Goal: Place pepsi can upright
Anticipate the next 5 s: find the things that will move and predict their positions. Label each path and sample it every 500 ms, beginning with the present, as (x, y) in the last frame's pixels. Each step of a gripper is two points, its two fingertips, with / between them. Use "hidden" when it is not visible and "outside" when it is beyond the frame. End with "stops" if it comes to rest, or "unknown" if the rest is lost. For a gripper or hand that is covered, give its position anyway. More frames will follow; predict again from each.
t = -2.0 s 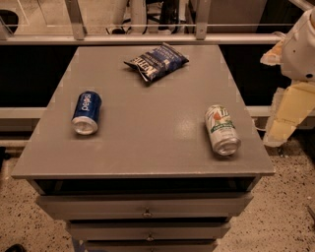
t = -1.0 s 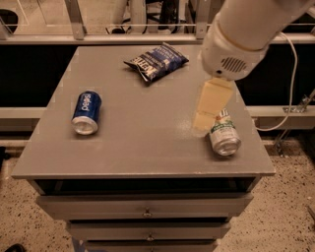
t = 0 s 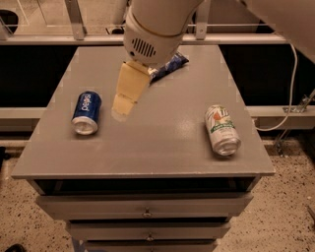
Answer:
blue pepsi can: (87, 112) (87, 112) (87, 112) (87, 112) (87, 112) (87, 112) (87, 112) (87, 112) (87, 112) (84, 109) (84, 94)
robot gripper: (118, 119)/(140, 49) (110, 118)/(136, 50) (87, 115)/(123, 51) (56, 113)/(112, 61) (43, 113)/(110, 75) (42, 114)/(112, 88) (47, 110)/(115, 92) (53, 111)/(113, 97) (69, 117)/(105, 107) (69, 110)/(99, 103) (67, 97)/(98, 89)

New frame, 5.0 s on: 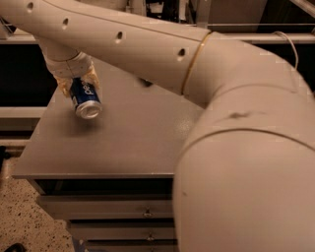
blue pepsi can: (84, 94) (83, 87) (85, 81) (88, 78) (87, 79) (71, 74) (46, 59) (42, 59) (47, 66) (55, 73) (64, 81)
robot gripper: (67, 97)/(98, 89) (63, 87)/(92, 76) (60, 77)/(86, 64) (62, 74)/(88, 61) (59, 75)/(86, 61) (42, 69)/(68, 54) (14, 50)/(43, 38) (13, 50)/(42, 38) (21, 57)/(49, 43) (31, 64)/(58, 51) (42, 72)/(69, 61)

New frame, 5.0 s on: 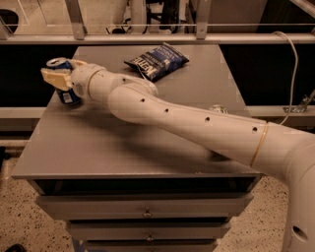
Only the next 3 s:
blue pepsi can: (64, 81) (68, 84) stops
robot gripper: (42, 72)/(69, 61) (45, 77)/(75, 63) (43, 86)/(83, 65) (43, 88)/(97, 57) (54, 78)/(109, 42) (70, 61)/(121, 24) (86, 44)/(133, 6)

